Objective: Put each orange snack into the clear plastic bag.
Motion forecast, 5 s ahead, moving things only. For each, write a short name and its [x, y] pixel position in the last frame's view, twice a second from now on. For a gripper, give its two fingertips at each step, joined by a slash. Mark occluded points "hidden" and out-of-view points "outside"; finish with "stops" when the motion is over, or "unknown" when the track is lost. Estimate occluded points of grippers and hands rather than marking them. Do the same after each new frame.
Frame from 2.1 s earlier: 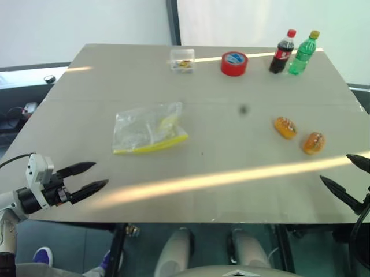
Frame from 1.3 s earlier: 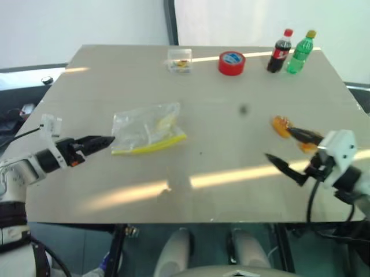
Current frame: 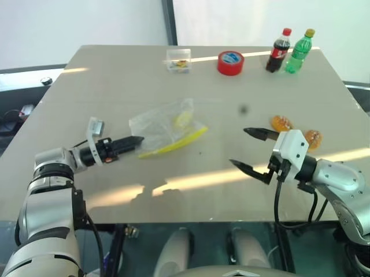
clear plastic bag with yellow zipper: [168, 128] [191, 124] [197, 121] [203, 115] [202, 114] [199, 109] [208, 93] [207, 93] [207, 93] [210, 98] [213, 104]
left gripper: [142, 138]/[145, 138] [169, 137]/[172, 130] [177, 132]/[180, 130] [190, 117]/[191, 118] [189, 111]/[190, 113] [177, 115]/[179, 117] [180, 97]/[197, 115] [195, 87]/[209, 110] [203, 99]/[205, 102] [196, 98]/[198, 101] [190, 99]/[192, 101]
right gripper: [229, 160]/[243, 129] [226, 159]/[240, 129] [225, 157]/[240, 127] [226, 137]/[238, 114] [220, 130]/[228, 109] [225, 106]/[227, 103] [234, 91]/[236, 88] [226, 91]/[228, 88] [225, 91]/[227, 88] [227, 97]/[232, 91] [225, 99]/[235, 91]

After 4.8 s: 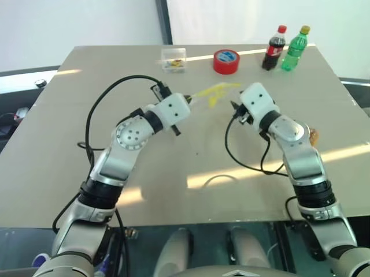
clear plastic bag with yellow zipper: [213, 103] [213, 106] [206, 109] [199, 112] [199, 117] [201, 120] [190, 106] [192, 106] [192, 105] [207, 108] [204, 112]
orange snack bun: hidden hidden hidden [282, 125] [281, 125] [279, 125] [279, 125] [279, 125] [275, 117] [221, 120] [226, 122]
left gripper: [190, 96]/[192, 99] [191, 103]/[193, 105] [195, 112]/[197, 115] [200, 122]/[201, 125] [196, 126]/[197, 129] [191, 129]/[193, 130] [181, 116]/[182, 118] [182, 117]/[183, 118] [181, 114]/[182, 116] [188, 111]/[190, 113] [190, 119]/[191, 121]
right gripper: [231, 102]/[240, 92] [217, 96]/[227, 91] [214, 108]/[222, 101] [211, 120]/[218, 111] [211, 129]/[218, 116] [213, 135]/[218, 118] [223, 127]/[238, 103] [272, 128]/[285, 114] [270, 123]/[280, 111] [217, 128]/[228, 117] [222, 130]/[233, 119]

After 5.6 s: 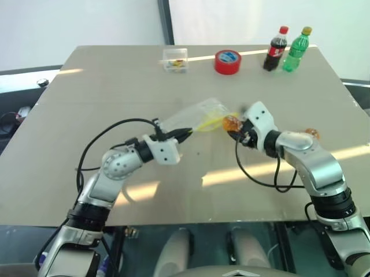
clear plastic bag with yellow zipper: [201, 117] [201, 118] [195, 120] [198, 122] [198, 123] [205, 118] [204, 118] [204, 118] [203, 118] [200, 119] [196, 123]
orange snack bun: [232, 124] [230, 119] [220, 135] [217, 131] [212, 127] [213, 123] [214, 122] [214, 122] [214, 122] [213, 121] [211, 124]
orange snack bun: [309, 140] [309, 140] [309, 140] [309, 140] [309, 140] [310, 140] hidden [299, 134] [263, 127] [221, 128] [207, 129]
left gripper: [192, 129]/[193, 132] [192, 132]/[193, 135] [195, 129]/[195, 132] [194, 131]/[195, 134] [194, 134]/[194, 137] [191, 124]/[192, 126] [191, 119]/[192, 121] [192, 119]/[193, 121] [191, 119]/[192, 122] [190, 125]/[191, 128] [190, 134]/[191, 137]
right gripper: [228, 132]/[239, 121] [225, 128]/[237, 117] [216, 142]/[227, 131] [213, 139]/[224, 126] [204, 135]/[219, 119] [249, 126]/[274, 115] [291, 129]/[320, 129] [289, 135]/[309, 135] [258, 133]/[272, 127] [221, 135]/[230, 127] [207, 137]/[219, 126]

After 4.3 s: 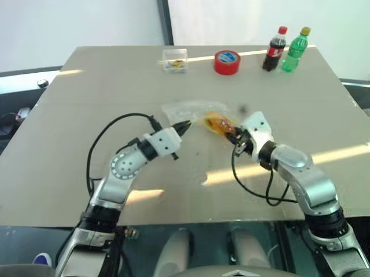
clear plastic bag with yellow zipper: [202, 118] [197, 122] [196, 125] [197, 124] [196, 123] [208, 107] [216, 108] [216, 126] stops
orange snack bun: [213, 121] [212, 122] [210, 126] [210, 127] [210, 126] [222, 112] [229, 111] [227, 124] stops
orange snack bun: [226, 127] [213, 130] [198, 128] [197, 128] [197, 127] [207, 114] [213, 112] [212, 123] stops
left gripper: [190, 121]/[191, 123] [190, 132]/[191, 134] [191, 138]/[191, 141] [184, 123]/[185, 126] [181, 117]/[182, 119] [183, 91]/[185, 93] [188, 92]/[190, 95] [194, 123]/[195, 126] [196, 126]/[198, 128] stops
right gripper: [225, 134]/[235, 127] [213, 137]/[223, 128] [198, 138]/[214, 122] [221, 144]/[233, 124] [229, 136]/[233, 126] [243, 98]/[244, 95] [254, 102]/[256, 96] [253, 144]/[258, 133] [215, 133]/[217, 128] [200, 132]/[201, 124] [196, 131]/[198, 123]

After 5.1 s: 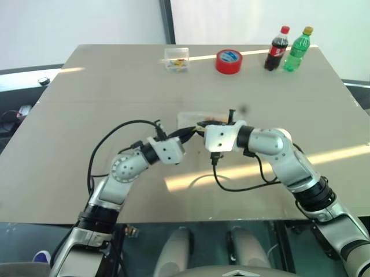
clear plastic bag with yellow zipper: [213, 127] [213, 127] [213, 127] [213, 127] [213, 127] [213, 127] [214, 127] [210, 125] [209, 126] [209, 126] [204, 127]
orange snack bun: [224, 125] [224, 125] [224, 125] [224, 125] [224, 125] [224, 125] [224, 126] [222, 128] [220, 129] [218, 130] [212, 133]
orange snack bun: [210, 125] [210, 125] [210, 125] [210, 125] [210, 125] [210, 125] [210, 126] [209, 126] [208, 129] [206, 132] [201, 135]
left gripper: [195, 126]/[197, 129] [196, 126]/[197, 129] [196, 126]/[197, 129] [196, 126]/[197, 129] [196, 127]/[197, 130] [195, 127]/[197, 130] [195, 126]/[197, 129] [191, 121]/[192, 124] [189, 119]/[190, 122] [187, 117]/[189, 120] [185, 114]/[187, 117]
right gripper: [196, 131]/[197, 123] [197, 132]/[198, 124] [198, 133]/[198, 125] [198, 133]/[198, 125] [198, 132]/[198, 126] [199, 131]/[200, 127] [207, 134]/[207, 127] [223, 137]/[224, 126] [221, 133]/[224, 117] [219, 129]/[224, 109] [210, 128]/[216, 106]

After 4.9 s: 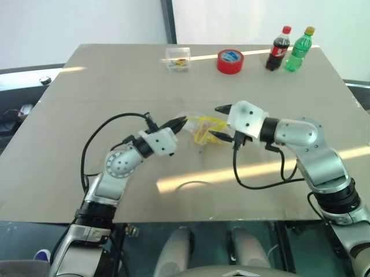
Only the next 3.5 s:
clear plastic bag with yellow zipper: [204, 128] [205, 127] [204, 129] [204, 131] [204, 131] [210, 124] [208, 115] [219, 105]
orange snack bun: [212, 133] [209, 135] [210, 137] [211, 138] [210, 138] [213, 134] [216, 124] [230, 108]
orange snack bun: [201, 134] [198, 136] [199, 137] [199, 138] [199, 138] [203, 130] [203, 122] [214, 109]
left gripper: [186, 116]/[188, 119] [180, 106]/[182, 108] [183, 108]/[185, 111] [184, 110]/[186, 113] [184, 110]/[186, 113] [184, 101]/[186, 104] [179, 93]/[181, 95] [189, 99]/[191, 101]
right gripper: [209, 131]/[214, 109] [214, 114]/[222, 93] [196, 113]/[202, 99] [190, 114]/[194, 104] [191, 115]/[194, 108] [207, 111]/[208, 107] [234, 107]/[236, 103] [254, 98]/[256, 94]

